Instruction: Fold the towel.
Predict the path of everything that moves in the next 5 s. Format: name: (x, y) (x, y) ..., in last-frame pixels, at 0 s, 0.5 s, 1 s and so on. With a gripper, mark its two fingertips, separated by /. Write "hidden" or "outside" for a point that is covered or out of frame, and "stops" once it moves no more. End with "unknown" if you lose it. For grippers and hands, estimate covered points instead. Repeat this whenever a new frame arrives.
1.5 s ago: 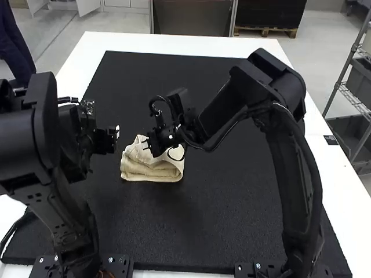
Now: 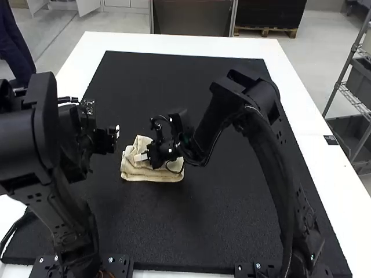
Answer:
robot's left gripper: (93, 126)/(117, 127) (93, 125)/(117, 126) (93, 124)/(116, 125) (93, 124)/(116, 125) (96, 118)/(119, 119) (96, 116)/(119, 117) (93, 106)/(117, 106) (88, 91)/(114, 90) (81, 74)/(110, 74) (86, 73)/(116, 76) (91, 80)/(121, 87)
robot's right gripper: (135, 156)/(135, 156) (134, 107)/(134, 107) (151, 77)/(151, 76) (180, 60)/(188, 51) (201, 68)/(208, 56) (224, 71)/(232, 55) (250, 87)/(256, 58) (259, 90)/(269, 58) (284, 70)/(308, 40) (291, 52)/(326, 36) (294, 65)/(331, 63)

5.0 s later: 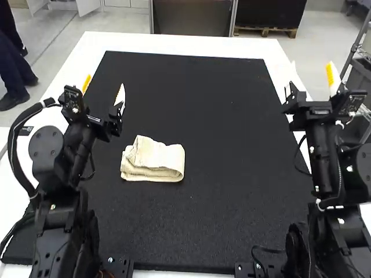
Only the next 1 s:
robot's left gripper: (91, 80)/(121, 87) (97, 93)/(126, 101) (96, 102)/(125, 113)
robot's right gripper: (294, 65)/(331, 63) (280, 91)/(315, 87) (262, 129)/(291, 123)

